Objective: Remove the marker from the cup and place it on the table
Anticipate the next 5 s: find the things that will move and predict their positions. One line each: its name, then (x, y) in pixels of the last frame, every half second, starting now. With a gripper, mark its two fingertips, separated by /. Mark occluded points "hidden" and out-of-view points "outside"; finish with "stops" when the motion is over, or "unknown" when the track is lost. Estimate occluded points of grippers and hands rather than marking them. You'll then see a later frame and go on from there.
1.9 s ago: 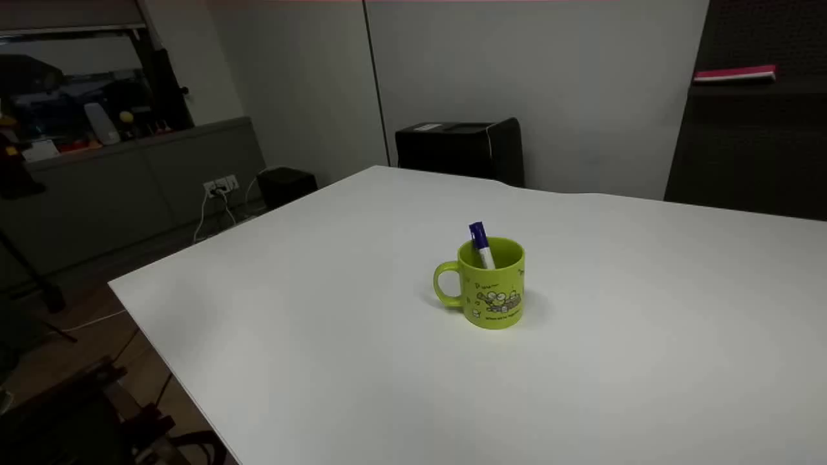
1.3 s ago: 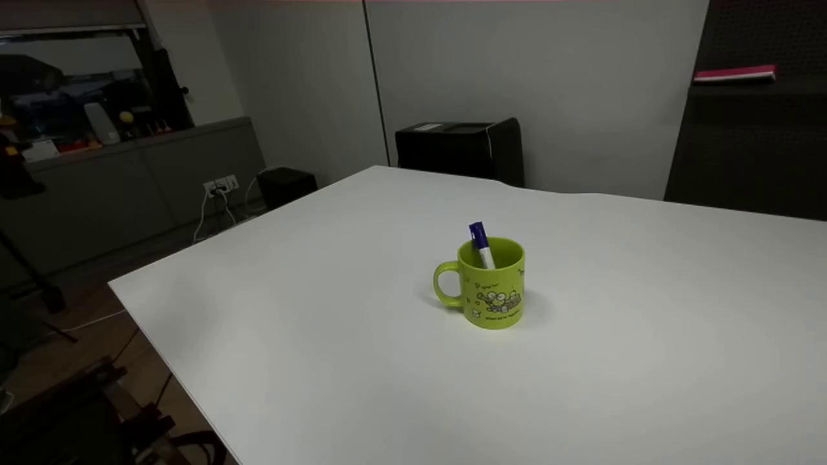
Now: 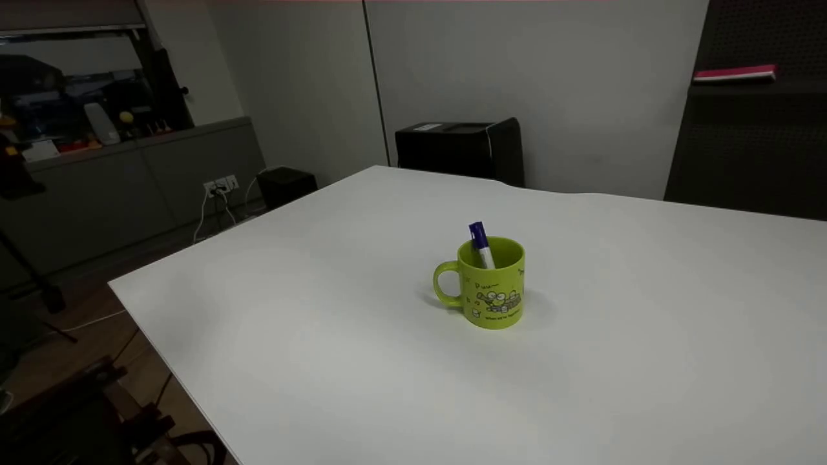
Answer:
gripper: outside (446, 61)/(369, 63) (476, 144)/(401, 145) (479, 146)/(404, 146) (468, 202)/(397, 195) (483, 247)/(417, 236) (501, 248)/(438, 239) (516, 260)/(454, 252) (521, 256)/(460, 250) (522, 242)/(462, 238) (526, 242)/(467, 239)

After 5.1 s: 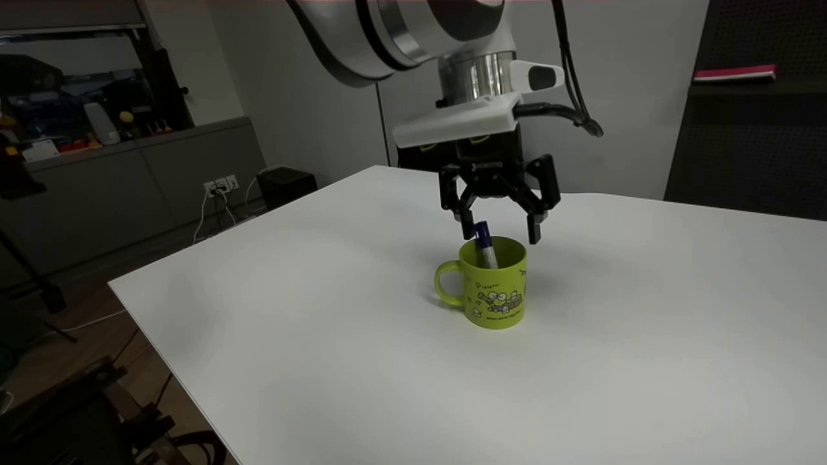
white marker with blue cap: (492, 265) (503, 266) (517, 271) (529, 269) (542, 242) (528, 196) (514, 150) (459, 146) (417, 165) (391, 191) (386, 218)
green cartoon mug: (488, 283) (494, 284) (504, 289) (511, 298) (515, 304) stops
gripper: (532, 241)/(472, 238) (535, 239)/(492, 237) (526, 244)/(510, 243) (537, 250)/(520, 250) (562, 214)/(544, 215) (577, 149)/(558, 153) (536, 114)/(520, 117) (469, 120)/(456, 121) (430, 143)/(418, 142) (408, 169)/(396, 166) (404, 198)/(392, 194)

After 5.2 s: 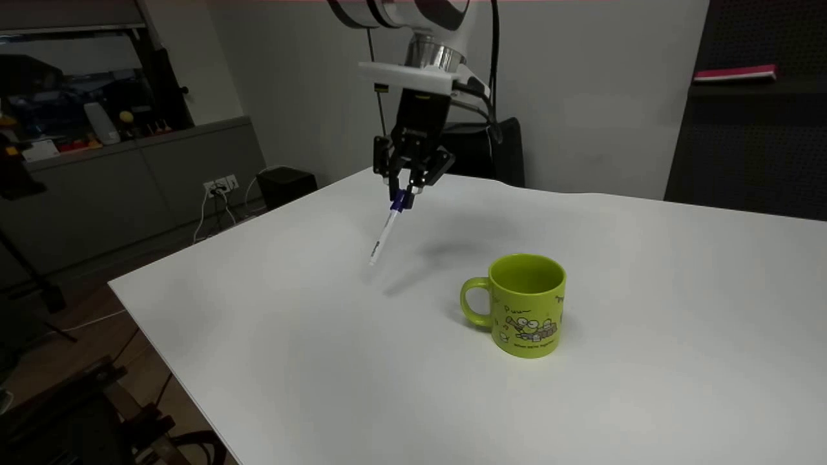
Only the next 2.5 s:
white marker with blue cap: (385, 229) (390, 249) (397, 266) (405, 283) stops
gripper: (406, 208)/(394, 204) (411, 229)/(399, 225) (429, 233)/(398, 221) (460, 199)/(412, 189) (482, 148)/(428, 147) (453, 151)/(397, 152)

